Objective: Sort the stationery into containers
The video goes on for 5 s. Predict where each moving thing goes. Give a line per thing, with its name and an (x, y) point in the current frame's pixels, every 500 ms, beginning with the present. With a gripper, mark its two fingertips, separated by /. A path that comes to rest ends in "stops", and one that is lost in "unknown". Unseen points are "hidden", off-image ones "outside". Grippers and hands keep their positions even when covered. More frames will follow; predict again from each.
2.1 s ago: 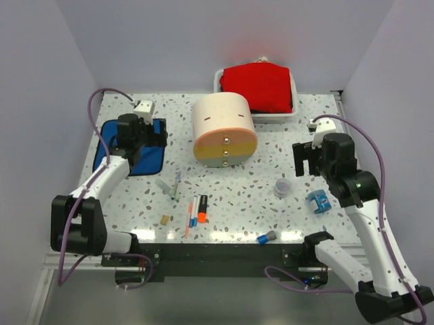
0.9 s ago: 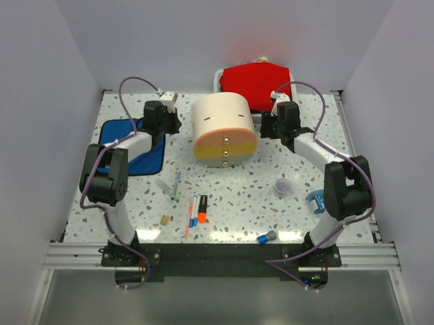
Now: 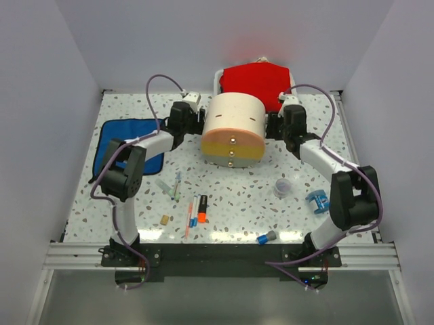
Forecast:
robot's left gripper: (191, 122)/(204, 125) (162, 137)/(179, 137) (179, 152)/(179, 152) (193, 146)/(193, 146) (202, 147)/(202, 147) (194, 148)/(197, 148) (152, 150)/(169, 148) (127, 150)/(147, 147) (124, 156)/(145, 152) stops
robot's right gripper: (267, 129)/(279, 129) (278, 142)/(293, 143) (243, 166)/(254, 166) (235, 167)/(245, 167) (247, 156)/(258, 156) (252, 160)/(267, 160) (241, 172)/(254, 172) (235, 171)/(246, 170) (231, 167)/(241, 165) (227, 166)/(236, 165) (228, 162)/(235, 162)

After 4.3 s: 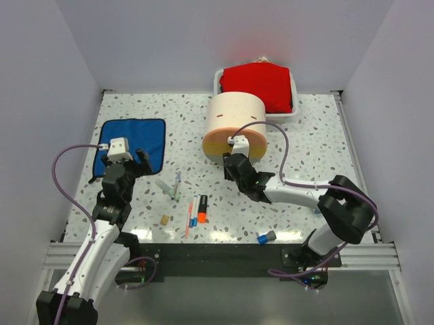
robot's left gripper: (125, 157)/(146, 153) (123, 158)/(145, 154) (119, 158)/(141, 154) stops
robot's right gripper: (227, 166)/(236, 164) (227, 162)/(234, 161) (227, 161)/(234, 161) (230, 181)/(239, 180) (231, 175)/(241, 174) (225, 164)/(235, 163) (228, 158)/(237, 158) stops

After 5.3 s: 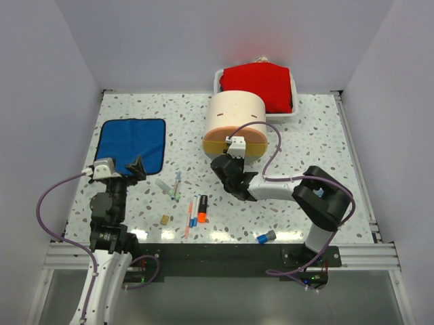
robot's right gripper: (230, 160)/(235, 160) (229, 173)/(238, 173) (229, 173)/(239, 172) (230, 165)/(240, 164) (228, 161)/(239, 160) (227, 161)/(238, 161) (229, 164)/(239, 164) (229, 162)/(239, 162) (226, 159)/(236, 159) (224, 160)/(235, 160) (223, 158)/(231, 158)

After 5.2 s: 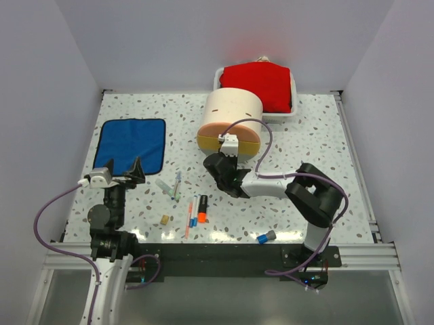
robot's left gripper: (113, 158)/(137, 156) (114, 158)/(139, 156) (152, 162)/(174, 165) (178, 169)/(200, 177) (222, 136)/(244, 154) (252, 130)/(277, 146) (217, 159)/(236, 172) (212, 163)/(231, 168) (220, 159)/(232, 152) (216, 173)/(224, 164) (221, 171)/(226, 164)
robot's right gripper: (226, 158)/(228, 158) (222, 178)/(227, 177) (232, 126)/(250, 126) (263, 111)/(284, 112) (294, 118)/(314, 124) (304, 126)/(327, 133) (299, 129)/(322, 135) (298, 133)/(321, 138) (299, 137)/(322, 141) (296, 135)/(319, 139) (294, 136)/(317, 140)

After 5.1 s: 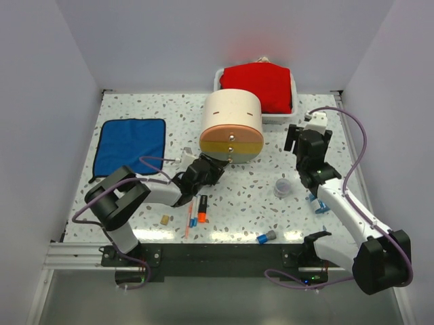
cream rounded drawer organizer: (232, 126) (232, 126) (232, 126) (231, 127) (227, 134) stops
robot's left gripper: (223, 169)/(228, 162) (229, 164)/(232, 159) (230, 162)/(232, 158) (228, 163)/(230, 160) (222, 179)/(225, 176) (217, 189)/(222, 184) (208, 192)/(224, 183) (194, 159)/(213, 173) (146, 149)/(171, 161) (153, 158)/(173, 164) (166, 172)/(177, 175)
robot's right gripper: (293, 137)/(316, 140) (292, 138)/(315, 141) (290, 139)/(313, 142) (290, 141)/(312, 144) (288, 143)/(310, 146) (287, 146)/(309, 149) (286, 145)/(310, 146) (274, 159)/(296, 150) (240, 180)/(246, 155) (222, 176)/(227, 150) (230, 156)/(244, 131)

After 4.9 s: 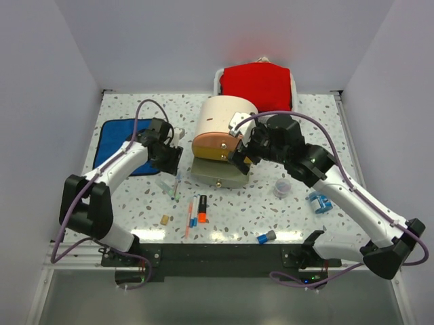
thin pen with light blue cap: (176, 186) (176, 186) (175, 173) (176, 139) hidden hidden (221, 167) stops
robot's left gripper: (166, 171)/(176, 174) (170, 181)/(179, 184) (175, 179)/(176, 179) (189, 145)/(189, 146) (212, 164)/(212, 165) (219, 167)/(218, 169) (219, 154)/(218, 166) (157, 166)/(170, 169) (154, 175)/(171, 172) (157, 182)/(171, 179) (165, 190)/(175, 188)
robot's right gripper: (229, 159)/(242, 134) (238, 149)/(254, 127) (243, 146)/(262, 124) (253, 145)/(272, 124) (260, 148)/(280, 127) (268, 150)/(289, 131) (269, 153)/(290, 134) (269, 157)/(290, 140) (269, 158)/(290, 141) (268, 161)/(288, 144) (268, 162)/(287, 145)

